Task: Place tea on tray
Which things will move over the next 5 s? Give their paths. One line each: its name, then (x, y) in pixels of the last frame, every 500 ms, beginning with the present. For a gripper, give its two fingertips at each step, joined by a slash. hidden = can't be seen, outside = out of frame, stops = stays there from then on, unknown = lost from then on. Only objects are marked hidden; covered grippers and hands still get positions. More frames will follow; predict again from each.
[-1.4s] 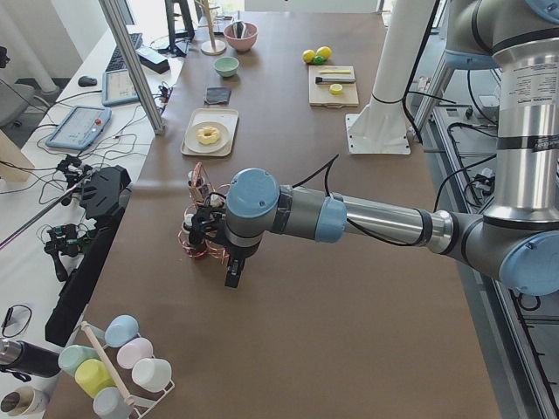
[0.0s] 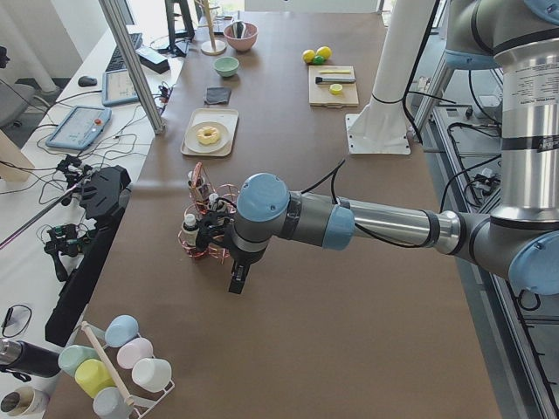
tea bottle with white cap: (221, 216) (221, 216) (221, 216) (221, 216) (221, 216) (221, 216) (221, 216) (221, 216) (220, 214) (218, 209) (216, 204)
robot's left gripper: (235, 286)/(244, 254) (236, 283)/(246, 251) (237, 261)/(246, 231) (242, 230)/(249, 202) (235, 207)/(241, 183) (218, 207)/(224, 185) (213, 207)/(221, 188) (213, 209)/(220, 192) (214, 204)/(217, 197) (205, 198)/(208, 190) (205, 191)/(208, 183)

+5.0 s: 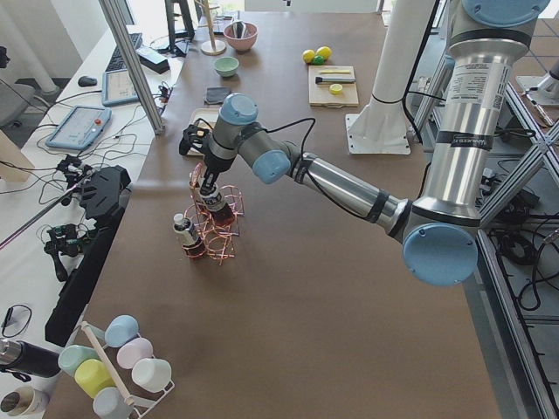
tea bottle with white cap: (216, 203) (231, 182) (246, 160) (260, 139) (271, 121) (275, 113) (277, 112) (278, 114) stops
robot's left gripper: (205, 191)/(208, 183) (209, 177)/(213, 169) (231, 153)/(235, 145) (252, 124)/(254, 117) (267, 104)/(268, 99) (270, 96)/(271, 91) (273, 98)/(274, 93) (272, 99)/(273, 94) (273, 103)/(274, 98) (274, 104)/(275, 97) (276, 101)/(277, 88)

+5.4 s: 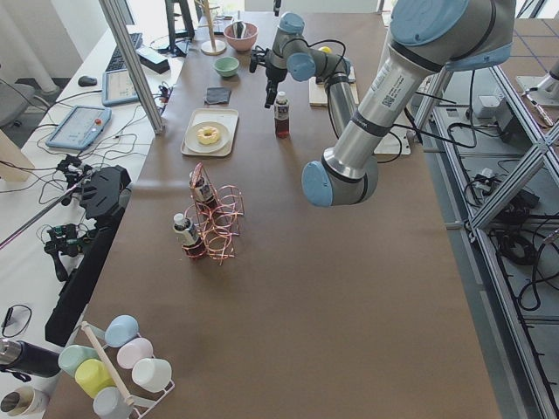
tea bottle with white cap: (281, 116) (281, 116) hidden hidden hidden hidden hidden hidden hidden (218, 95) (217, 97)
robot's left gripper: (267, 108)/(269, 92) (250, 128)/(255, 111) (240, 152)/(247, 134) (233, 177)/(242, 159) (234, 186)/(244, 167) (236, 188)/(245, 169) (236, 190)/(245, 171) (235, 195)/(245, 175) (234, 220)/(245, 197) (236, 228)/(247, 203) (236, 226)/(247, 201)
robot's right gripper: (275, 16)/(273, 12) (270, 43)/(271, 38) (280, 72)/(282, 68) (283, 87)/(286, 79) (282, 98)/(284, 89) (280, 100)/(281, 96) (278, 99)/(278, 95) (265, 87)/(265, 83) (239, 76)/(240, 72) (215, 79)/(215, 75) (209, 82)/(210, 78)

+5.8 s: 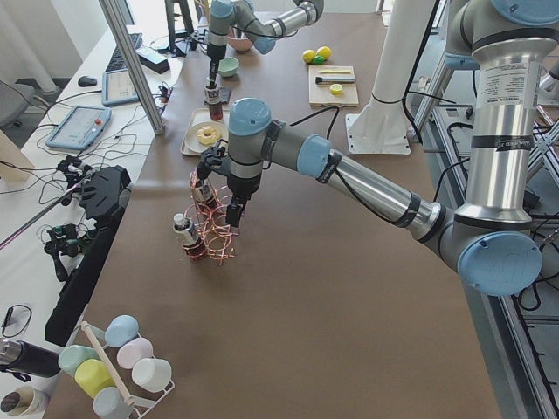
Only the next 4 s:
robot's left gripper: (235, 225)/(246, 200) (234, 225)/(246, 200) (235, 227)/(246, 202) (233, 251)/(245, 224) (239, 269)/(250, 241) (241, 274)/(251, 245) (248, 282)/(256, 252) (252, 276)/(260, 246) (245, 279)/(255, 249)
robot's right gripper: (209, 85)/(210, 80) (208, 81)/(210, 73) (225, 54)/(226, 45) (255, 21)/(251, 13) (272, 9)/(266, 1) (275, 5)/outside stops

